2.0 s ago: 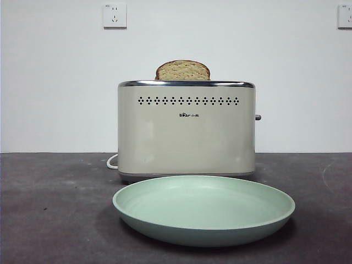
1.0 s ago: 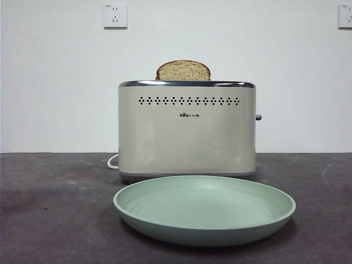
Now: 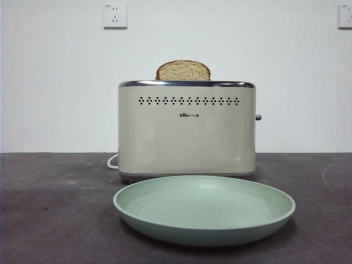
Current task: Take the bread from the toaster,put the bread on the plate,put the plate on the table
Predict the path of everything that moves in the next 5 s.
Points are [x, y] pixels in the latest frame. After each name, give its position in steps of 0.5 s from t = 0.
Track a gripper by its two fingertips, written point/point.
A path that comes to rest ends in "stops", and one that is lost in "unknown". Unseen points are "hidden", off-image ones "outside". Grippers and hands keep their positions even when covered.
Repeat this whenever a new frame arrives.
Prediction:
light speckled bread slice: [183, 100] [183, 100] [183, 100] [183, 100] [183, 100] [183, 100] [183, 97] [185, 90] [185, 42] [179, 0] hidden
left gripper: outside outside [73, 5]/[96, 0] [109, 18]/[133, 0] [145, 52]/[172, 41] [158, 77]/[182, 72] [171, 77]/[176, 76] [173, 68]/[177, 67] [175, 19]/[179, 18] outside outside

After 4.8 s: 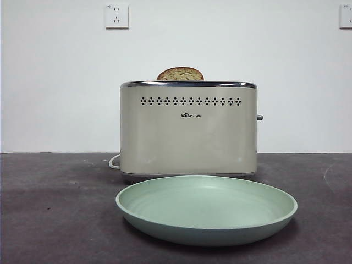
light speckled bread slice: hidden hidden hidden [48, 13] [46, 15] [64, 10] [104, 16] [135, 85] [123, 98] [143, 103] [228, 146]
pale green plate: [204, 210] [204, 210] [204, 210] [204, 210] [206, 208] [190, 169] [150, 100] [124, 98] [131, 111] [146, 109] [232, 149]
left gripper: outside outside outside outside outside outside outside [110, 57]/[128, 46] [85, 63]/[136, 23] [55, 0]/[102, 4] outside
right gripper: outside outside outside [260, 162]/[297, 187] [267, 196]/[284, 201] [258, 171]/[268, 169] [226, 100]/[236, 99] [211, 95]/[222, 94] [217, 102]/[228, 99] [230, 105]/[240, 102] [294, 133]/[303, 129]

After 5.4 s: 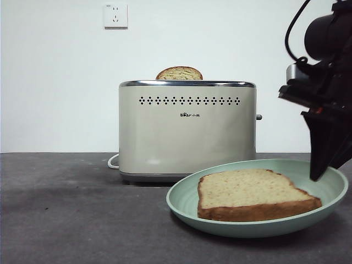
light speckled bread slice: [253, 196] [235, 203] stops
pale green plate: [257, 198] [240, 207] stops
right gripper: [313, 180]/[322, 177] [296, 198]/[306, 196] [277, 163]/[326, 182] outside outside outside outside outside outside outside outside

